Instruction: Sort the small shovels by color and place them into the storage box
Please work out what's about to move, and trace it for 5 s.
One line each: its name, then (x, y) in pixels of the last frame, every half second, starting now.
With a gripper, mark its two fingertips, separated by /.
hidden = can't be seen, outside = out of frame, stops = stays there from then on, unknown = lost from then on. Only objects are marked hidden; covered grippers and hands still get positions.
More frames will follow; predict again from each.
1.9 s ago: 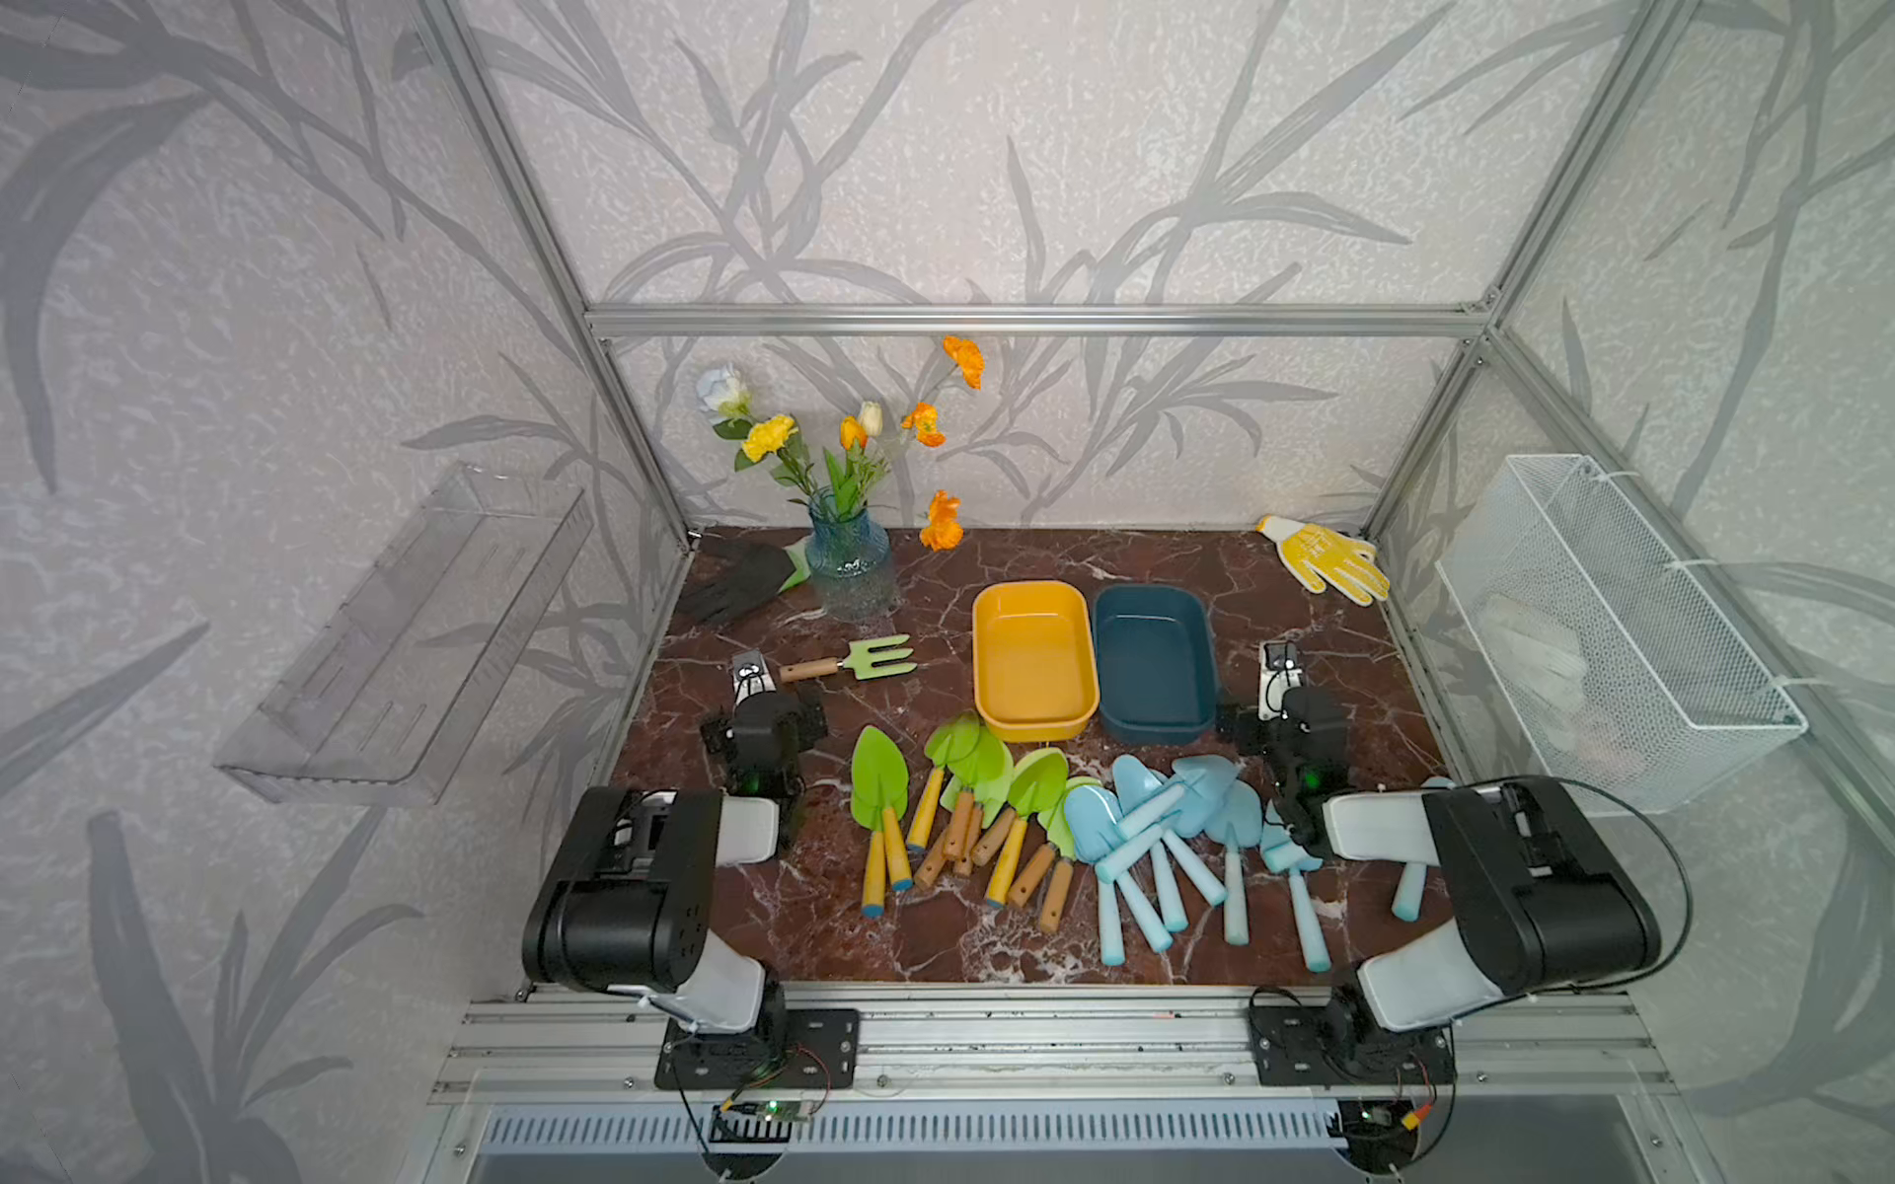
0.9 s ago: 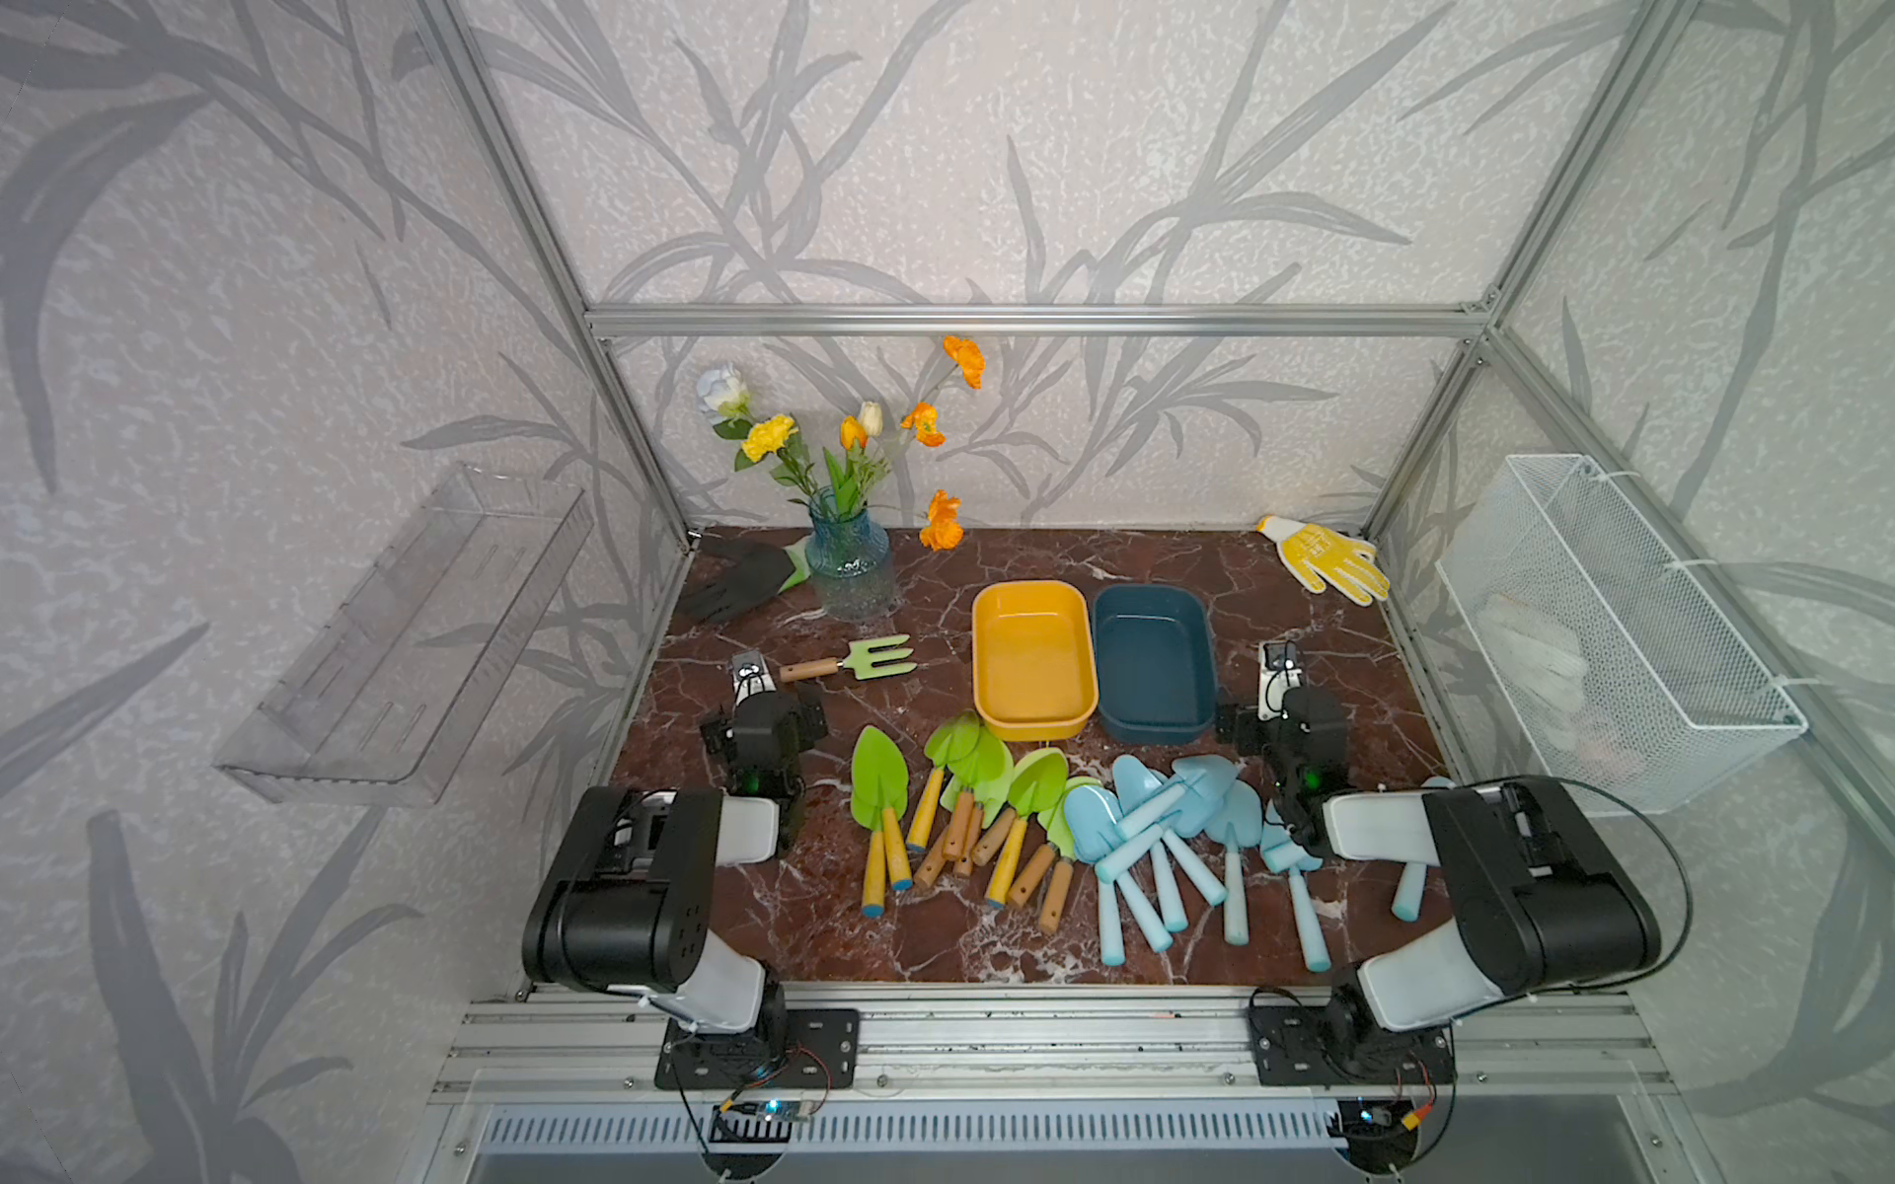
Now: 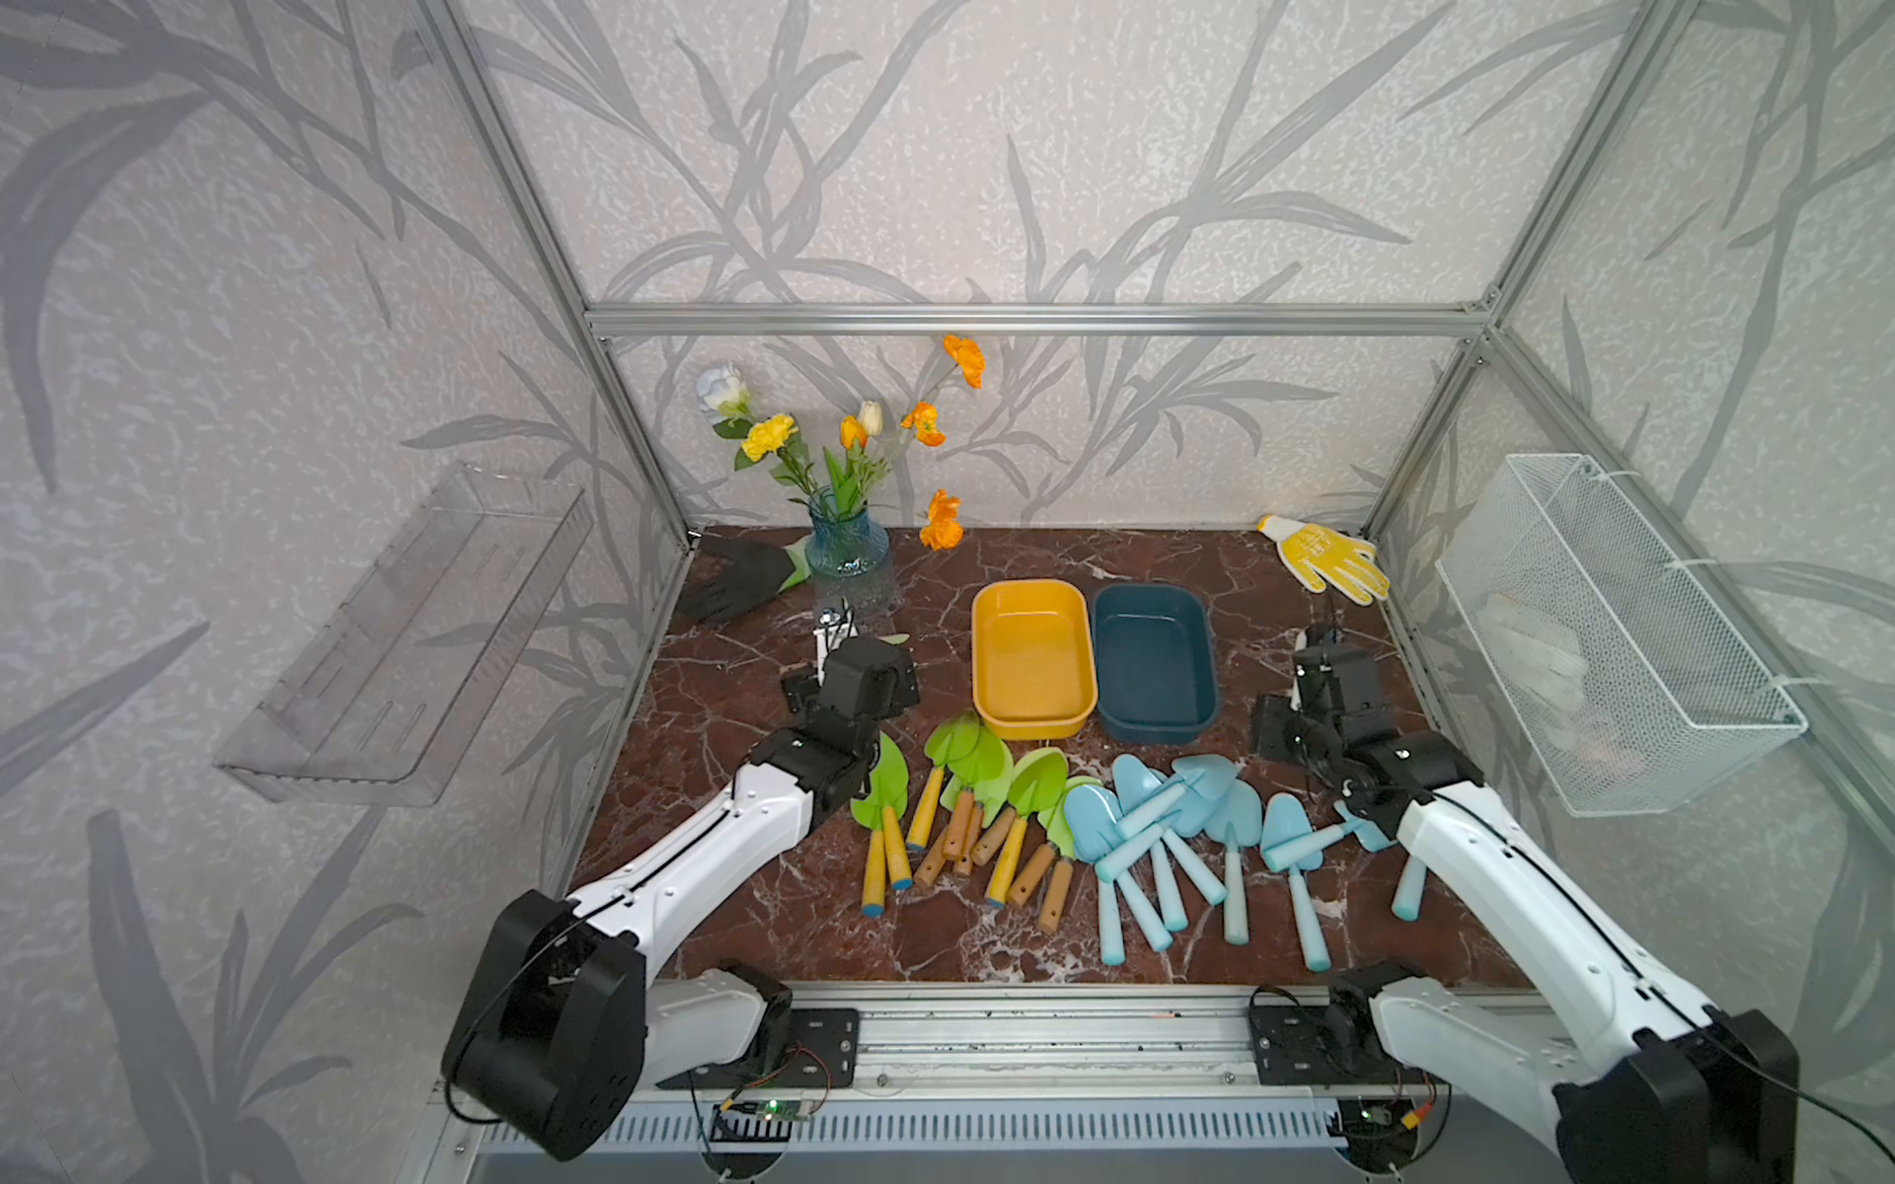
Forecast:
light blue shovel: (1235, 858) (1235, 858) (1235, 858) (1237, 861) (1242, 840) (1243, 762) (1184, 670) (1151, 661) (1146, 667) stops
robot's left gripper: (812, 668)/(888, 650) (922, 650)/(998, 641) (926, 664)/(1002, 655) (924, 676)/(1000, 666) (927, 676)/(1002, 667) (926, 676)/(1002, 668) (887, 704)/(967, 696) (846, 804)/(927, 800) (847, 839)/(926, 830) (839, 842)/(893, 827) (875, 829)/(920, 816)
robot's right gripper: (1257, 709)/(1305, 718) (1240, 857)/(1274, 868) (1223, 869)/(1255, 881) (1224, 879)/(1248, 888) (1231, 870)/(1245, 876) (1240, 777)/(1255, 780) (1186, 679)/(1200, 680) (1140, 676)/(1152, 677) (1141, 681)/(1161, 682) (1158, 716)/(1175, 719) (1161, 732)/(1174, 734)

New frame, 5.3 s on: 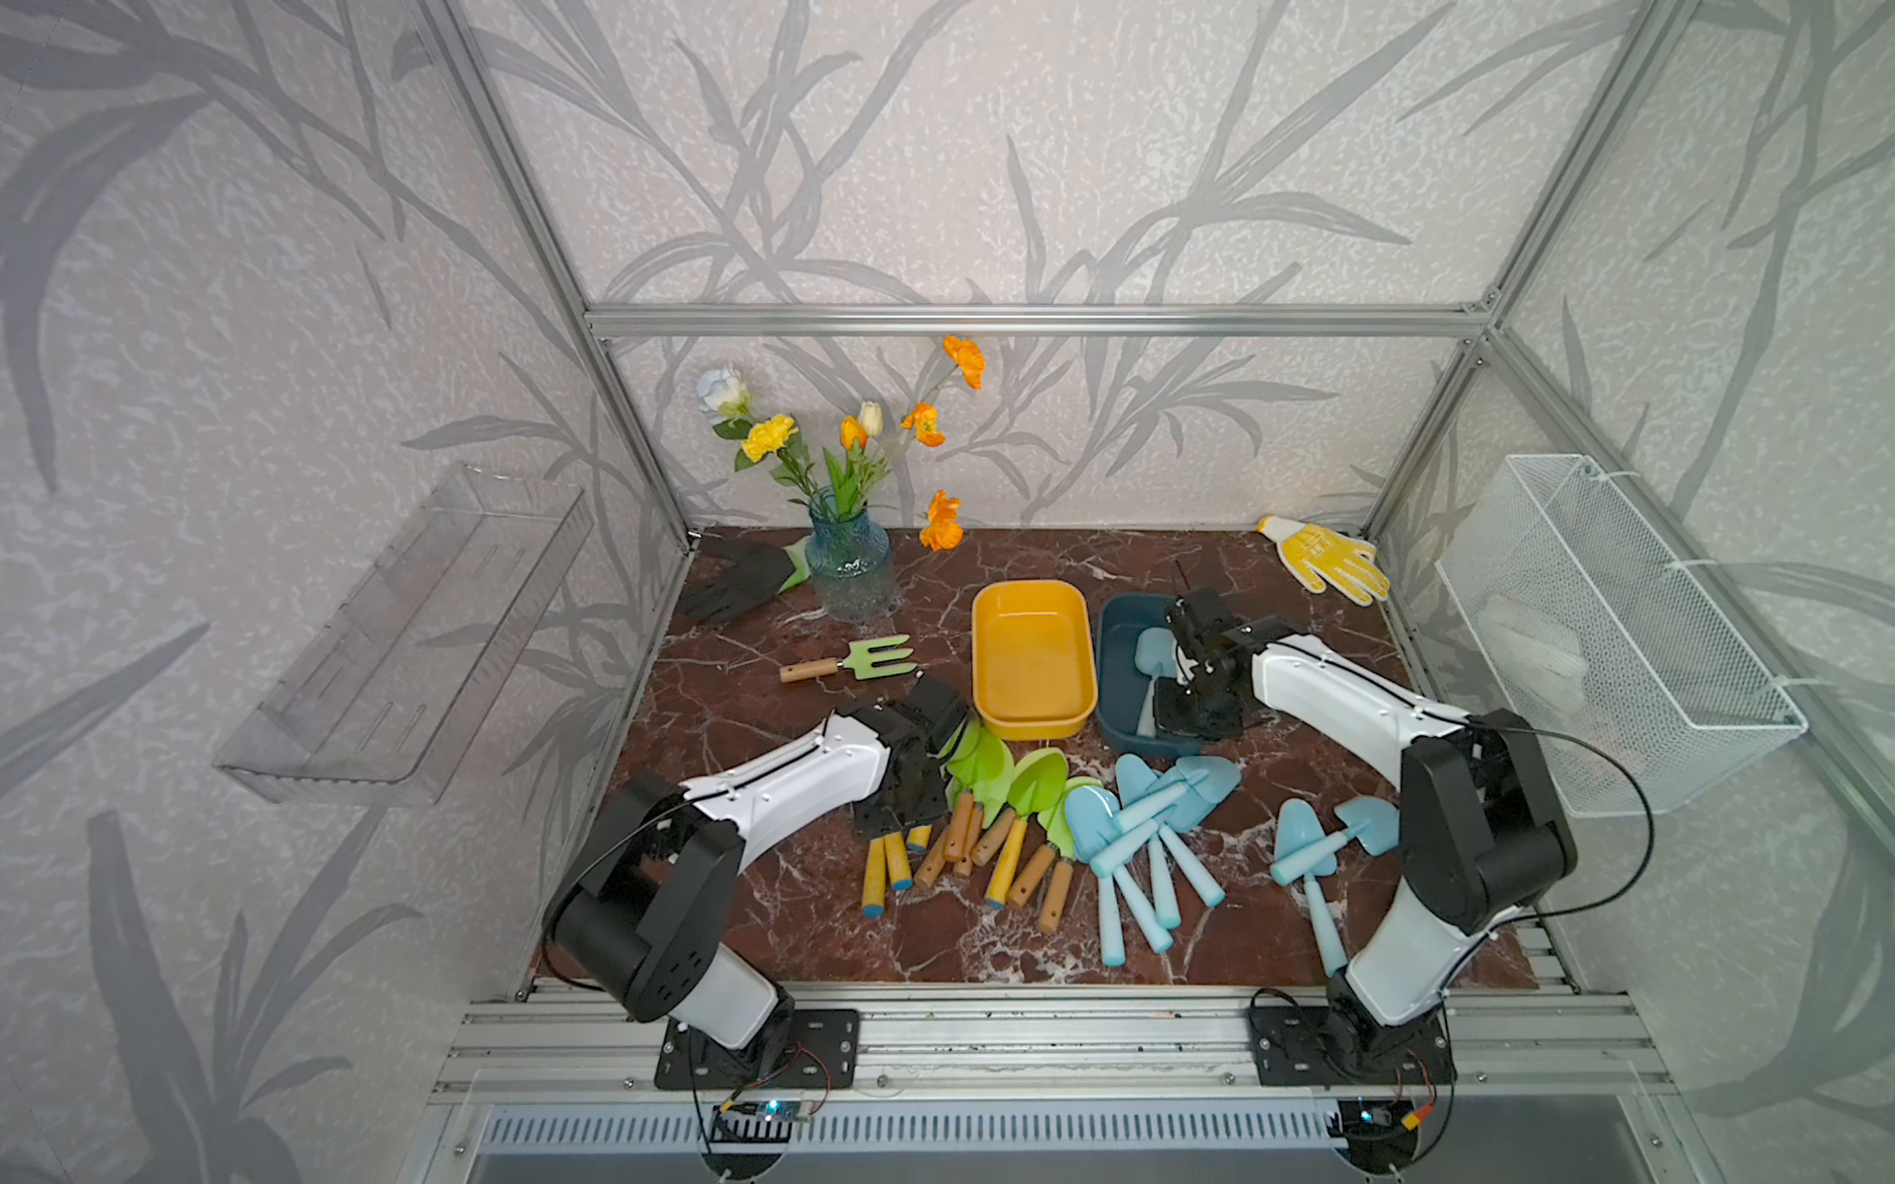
green shovel with yellow handle: (885, 805) (885, 806) (888, 809) (891, 811) (891, 811) (891, 811) (893, 813) (891, 815) (885, 817) (876, 829) (941, 717)
robot's left gripper: (885, 824)/(920, 815) (866, 830)/(904, 818) (878, 837)/(905, 829) (866, 843)/(905, 832) (876, 819)/(919, 806) (894, 830)/(934, 817) (885, 845)/(925, 831) (887, 851)/(921, 839) (865, 873)/(898, 862) (863, 881)/(877, 877) (913, 760)/(927, 758)

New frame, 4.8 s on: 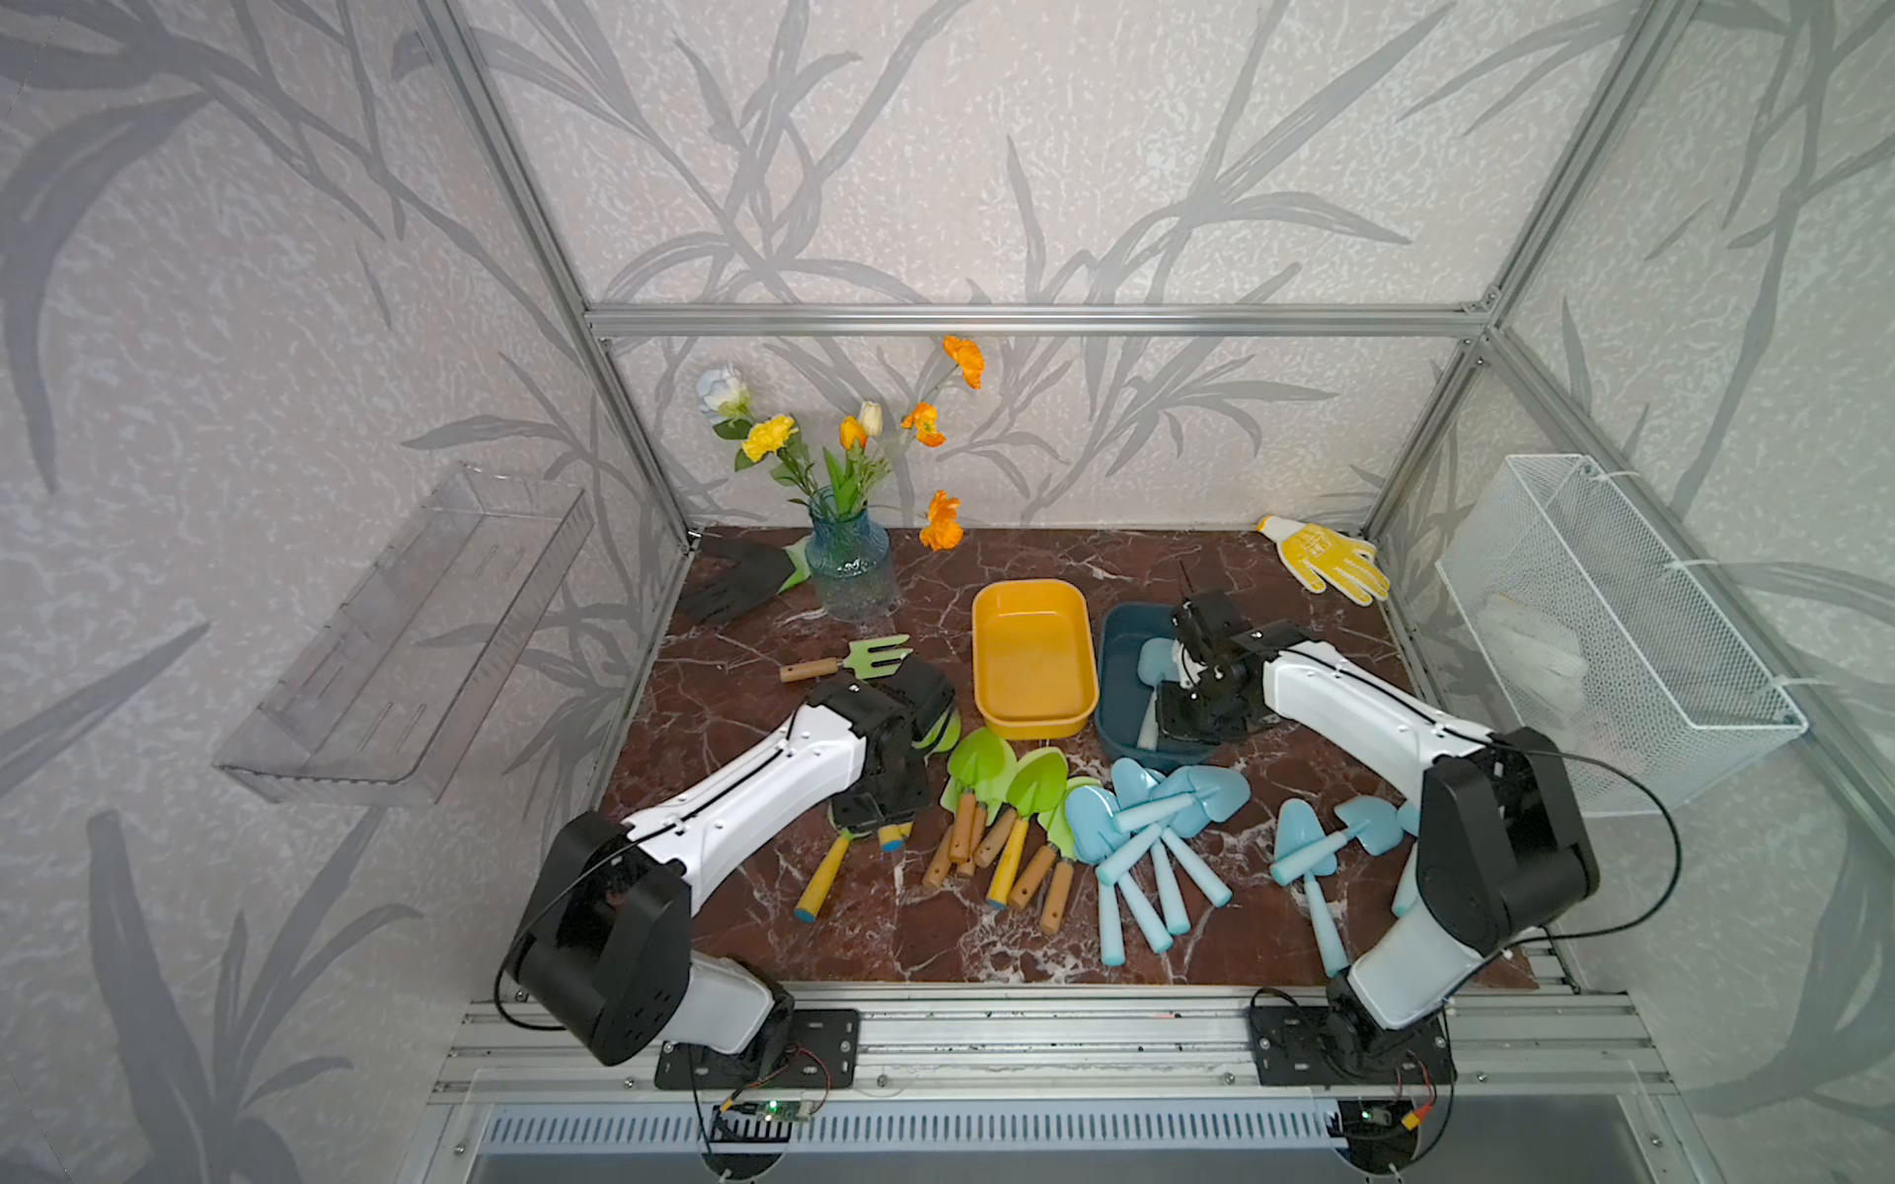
light blue shovel: (1341, 838) (1341, 838) (1341, 838) (1341, 838) (1341, 838) (1338, 835) (1318, 824) (1274, 780) (1211, 688) (1168, 670) (1161, 685)
green shovel with yellow handle: (891, 767) (1016, 642) (1051, 654) stops
robot's left gripper: (880, 821)/(894, 818) (1004, 690)/(1017, 690) (1043, 702)/(1055, 701) (1040, 705)/(1068, 703) (1023, 687)/(1059, 684) (995, 731)/(1032, 728) (990, 729)/(1028, 725) (989, 731)/(1025, 727) (975, 739)/(1012, 735) (921, 762)/(961, 757) (892, 786)/(933, 778)
robot's right gripper: (1165, 738)/(1171, 738) (1200, 705)/(1206, 706) (1232, 741)/(1240, 742) (1243, 790)/(1254, 793) (1309, 842)/(1332, 856) (1297, 849)/(1317, 863) (1284, 843)/(1301, 855) (1275, 839)/(1290, 849) (1209, 706)/(1224, 711) (1160, 708)/(1174, 711) (1155, 721)/(1169, 723)

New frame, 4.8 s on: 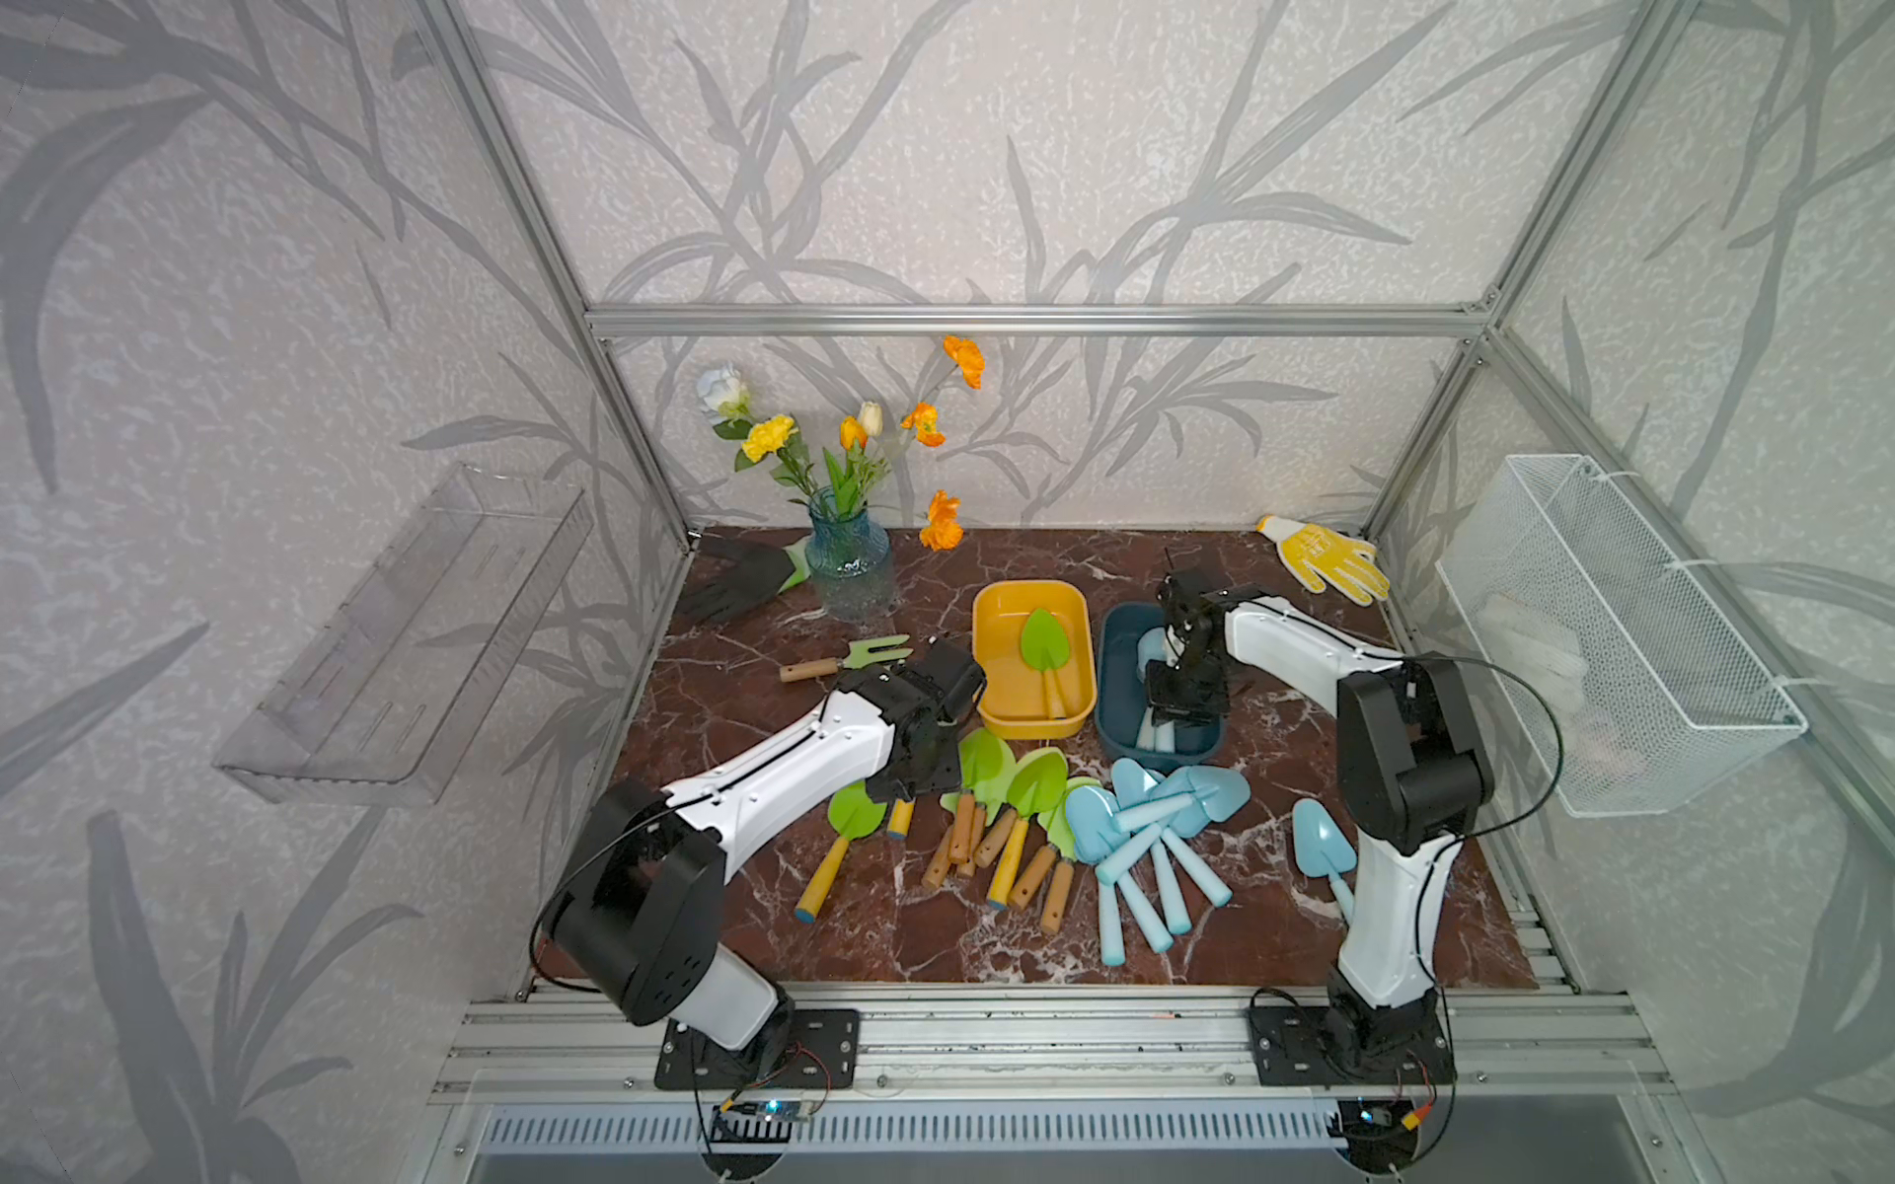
light blue pointed shovel: (1335, 870) (1335, 870) (1335, 870) (1335, 870) (1335, 870) (1335, 870) (1335, 870) (1335, 870) (1335, 875) (1321, 871) (1289, 804)
green shovel with yellow handle: (918, 767) (918, 767) (915, 767) (908, 769) (906, 748) (970, 657) (1005, 648) (1026, 659) stops
robot's left gripper: (897, 784)/(939, 778) (886, 790)/(929, 781) (881, 796)/(921, 787) (891, 800)/(917, 797) (894, 791)/(909, 790) (968, 687)/(982, 685) (1024, 687)/(1037, 686) (1028, 684)/(1057, 682) (1016, 681)/(1051, 676) (991, 732)/(1026, 727) (989, 726)/(1025, 720)
robot's right gripper: (1155, 721)/(1169, 723) (1156, 711)/(1181, 715) (1173, 699)/(1199, 703) (1179, 716)/(1204, 720) (1180, 728)/(1204, 733) (1190, 731)/(1214, 736) (1214, 757)/(1240, 763) (1260, 795)/(1296, 809) (1306, 865)/(1363, 908) (1279, 875)/(1314, 903) (1269, 845)/(1282, 854)

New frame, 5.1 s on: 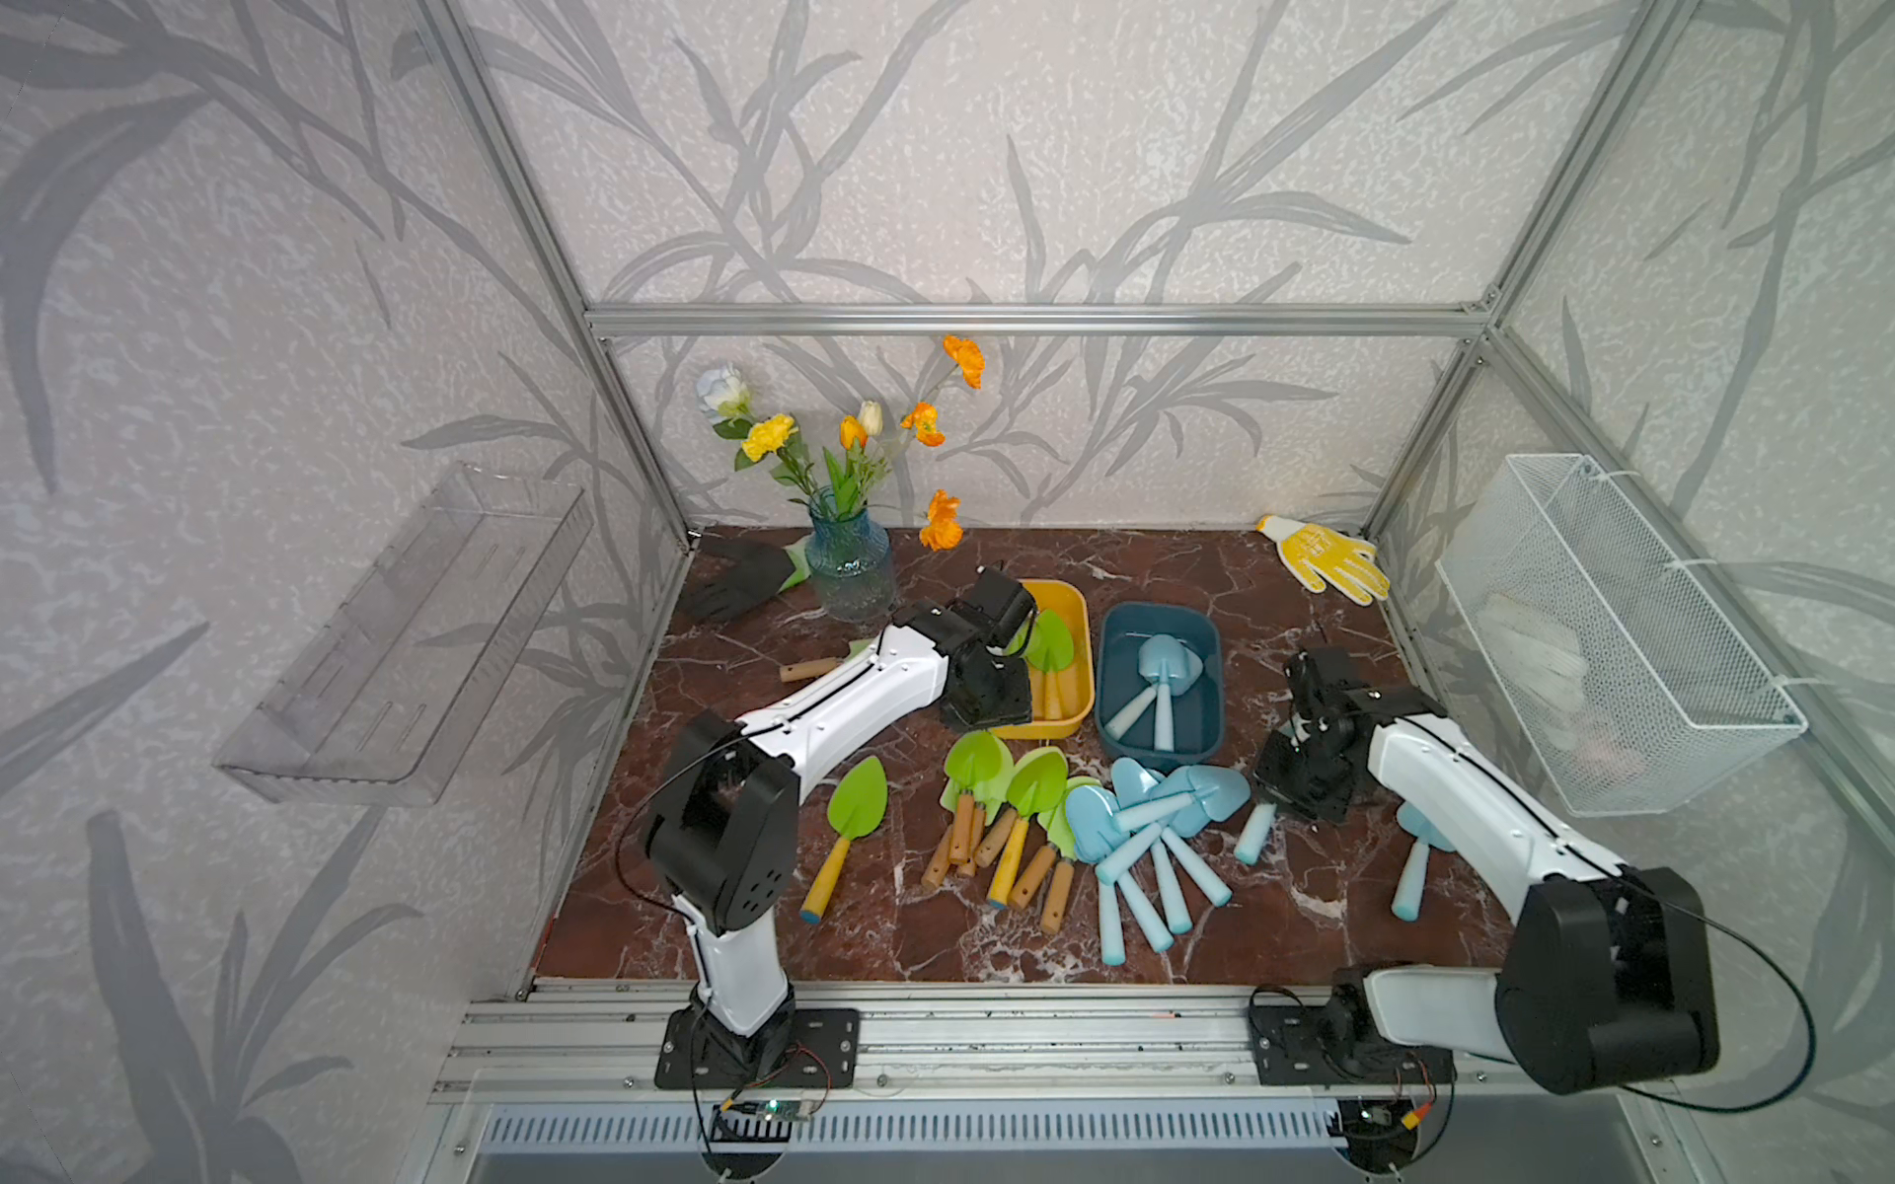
light blue pointed shovel: (1282, 787) (1221, 709) (1170, 658) (1153, 680) stops
green shovel with yellow handle: (847, 832) (847, 832) (847, 832) (847, 832) (847, 832) (855, 818) (896, 719) (998, 642) (1045, 648) stops
robot's left gripper: (989, 720)/(1024, 715) (950, 736)/(988, 730) (899, 757)/(940, 750) (840, 810)/(894, 799) (803, 861)/(859, 847) (808, 914)/(856, 902) (848, 850)/(862, 847) (993, 694)/(1007, 694) (1042, 695)/(1056, 694) (1034, 685)/(1074, 683) (994, 714)/(1036, 710)
robot's right gripper: (1260, 802)/(1272, 809) (1181, 683)/(1193, 687) (1151, 701)/(1162, 704) (1146, 699)/(1174, 704) (1178, 684)/(1210, 688) (1178, 711)/(1211, 716) (1182, 715)/(1214, 720) (1193, 712)/(1226, 718) (1207, 721)/(1241, 728) (1194, 724)/(1228, 731) (1153, 728)/(1178, 732)

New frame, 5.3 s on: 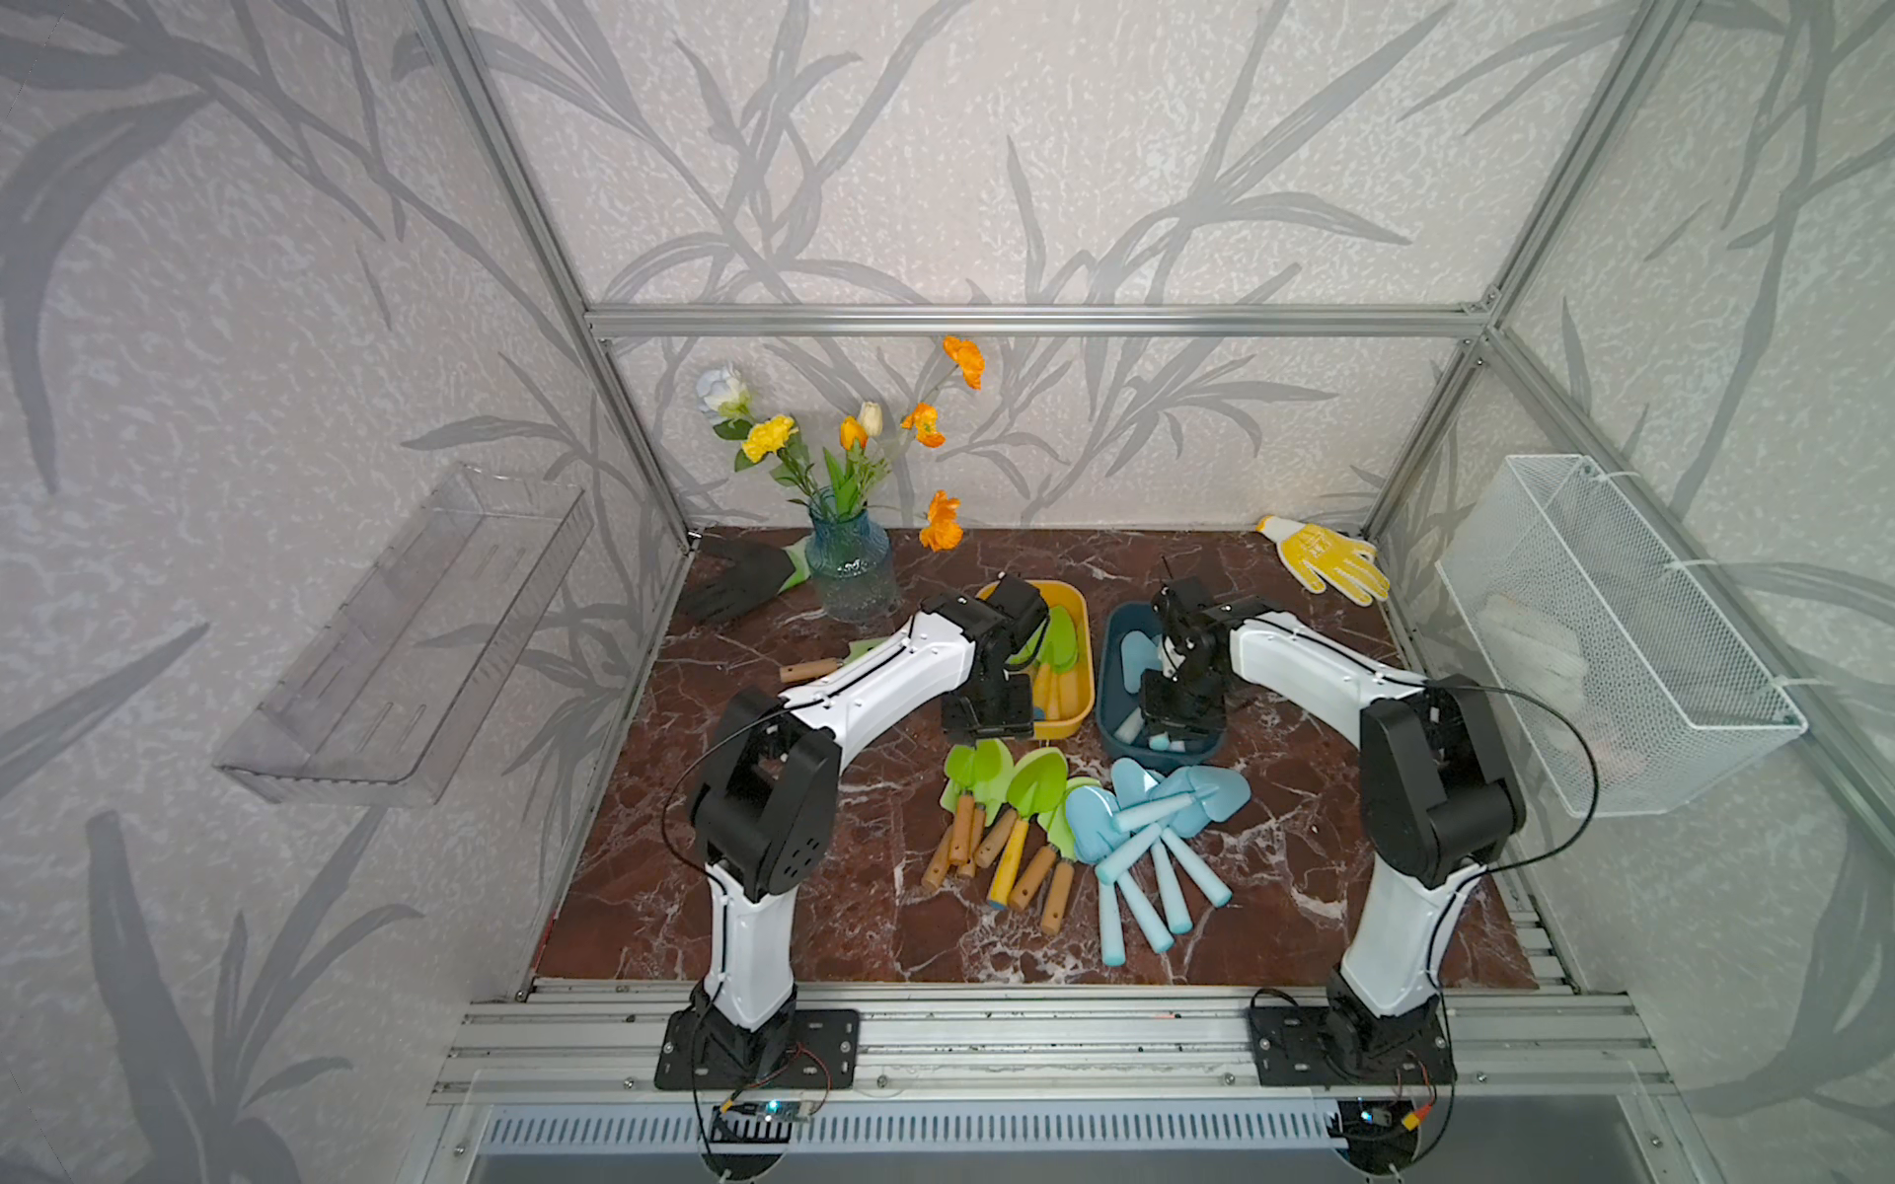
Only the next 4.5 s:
green shovel with wooden handle: (971, 790) (971, 790) (971, 790) (971, 790) (966, 793) (956, 798) (952, 744) (1006, 677) (1015, 663) (1015, 663)
robot's left gripper: (978, 739)/(1020, 736) (974, 739)/(1017, 735) (965, 739)/(1013, 735) (936, 807)/(989, 807) (953, 825)/(975, 824) (951, 827)/(965, 826) (930, 784)/(944, 784) (1007, 692)/(1020, 694) (995, 687)/(1007, 688) (989, 694)/(1026, 697)
robot's right gripper: (1146, 731)/(1162, 735) (1120, 704)/(1135, 710) (1119, 707)/(1147, 718) (1162, 700)/(1194, 709) (1164, 720)/(1194, 728) (1165, 732)/(1195, 739) (1163, 729)/(1193, 736) (1187, 736)/(1218, 744) (1227, 745)/(1259, 756) (1266, 758)/(1307, 778)

